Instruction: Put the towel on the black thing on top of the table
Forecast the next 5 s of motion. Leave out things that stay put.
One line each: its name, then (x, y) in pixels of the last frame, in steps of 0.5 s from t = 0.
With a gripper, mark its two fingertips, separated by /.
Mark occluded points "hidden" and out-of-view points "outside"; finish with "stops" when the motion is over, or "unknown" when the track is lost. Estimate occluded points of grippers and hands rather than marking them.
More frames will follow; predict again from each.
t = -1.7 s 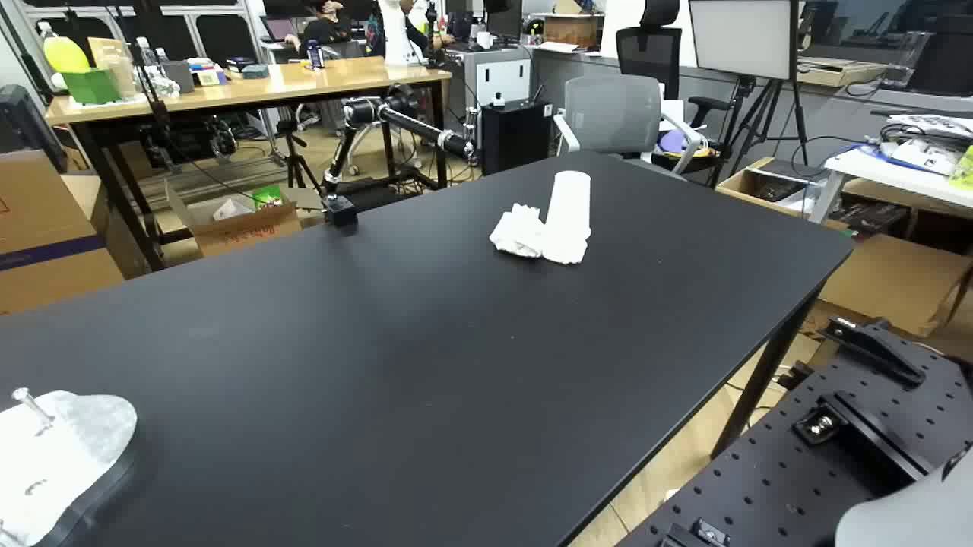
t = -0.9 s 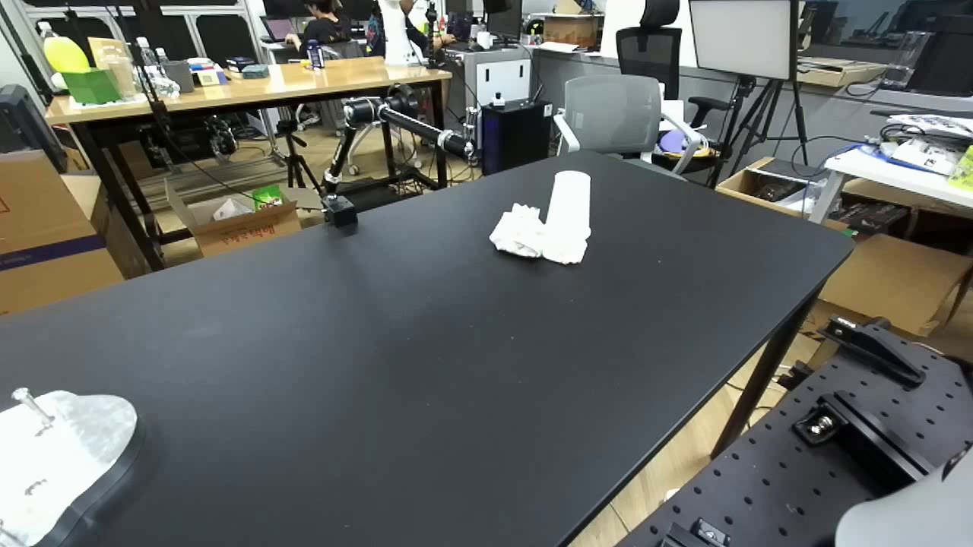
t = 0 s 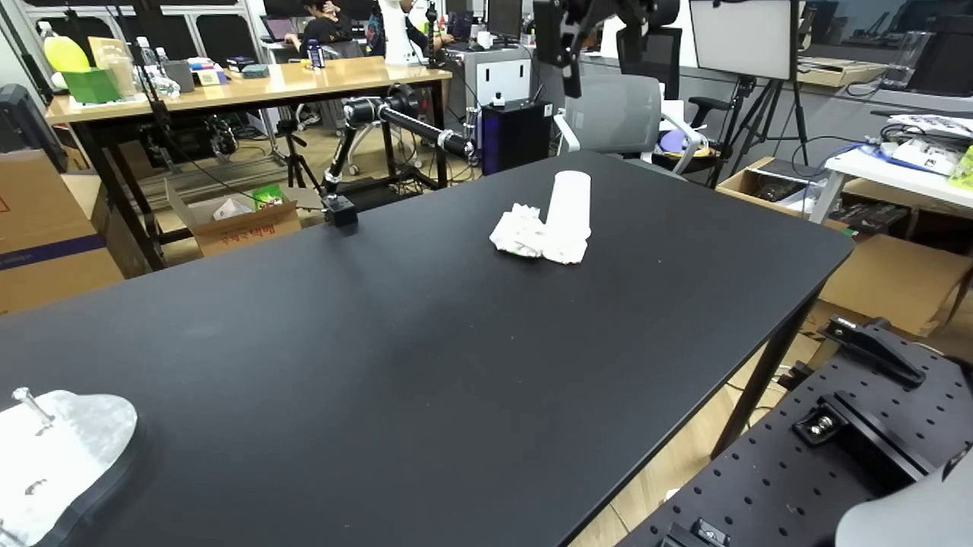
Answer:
gripper: (628, 62)/(574, 94) (626, 72)/(574, 103) (619, 118)/(575, 144) (602, 142)/(568, 168) (558, 179)/(521, 198) (558, 181)/(521, 199) (570, 171)/(539, 196) (584, 187)/(554, 213) (572, 190)/(541, 216) (535, 168)/(506, 198) (532, 174)/(500, 203)

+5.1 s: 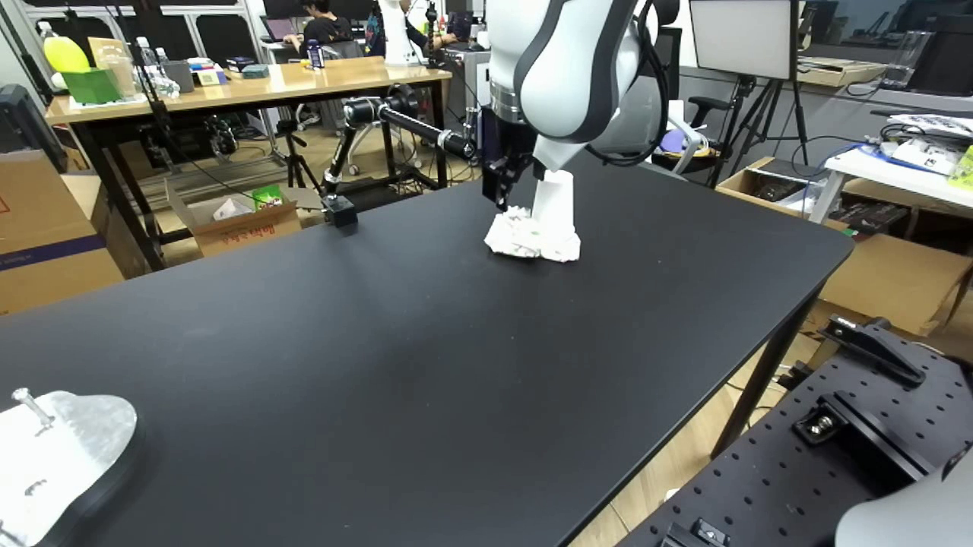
white patterned towel: (531, 237) (531, 237) (531, 237) (531, 237) (533, 236) (536, 233) (528, 221) (504, 197) (470, 165) (437, 132) (431, 111)
gripper: (535, 177)/(503, 206) (558, 209)/(522, 236) (562, 233)/(526, 257) (554, 232)/(520, 256) (546, 237)/(527, 252) (537, 245)/(534, 247) (527, 220)/(525, 221) (514, 149)/(512, 150) (457, 67)/(455, 68) (427, 59)/(424, 61) (415, 85)/(412, 86)

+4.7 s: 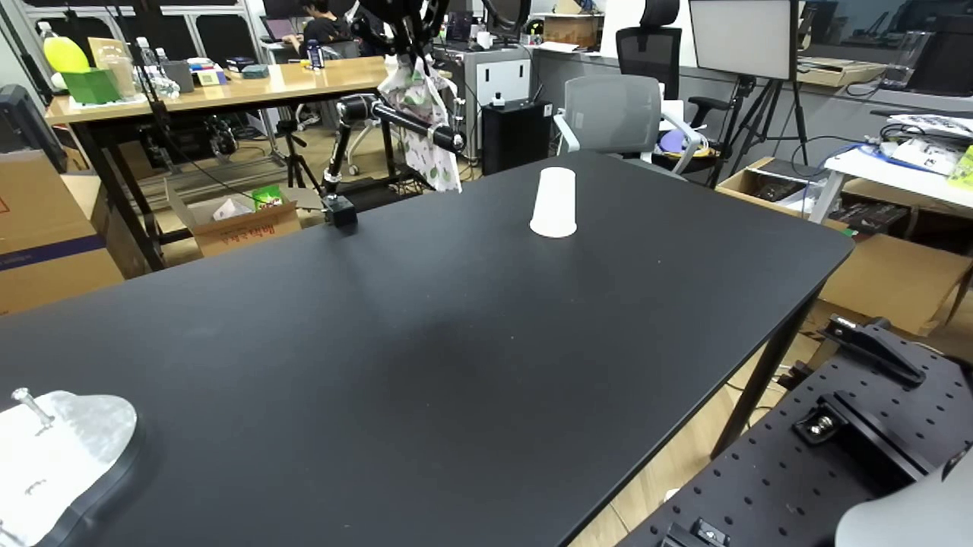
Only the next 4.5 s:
white patterned towel: (426, 122) (433, 105) (441, 89) (450, 77) (468, 122) (470, 138) (470, 137) (460, 140) (456, 138) (448, 138)
gripper: (421, 73)/(418, 74) (415, 79)/(412, 80) (419, 41)/(416, 43) (458, 30)/(454, 31) (484, 71)/(480, 72) (475, 85)/(472, 86) (437, 88)/(434, 90) (419, 101)/(415, 103) (434, 88)/(399, 104) (430, 72)/(371, 98)

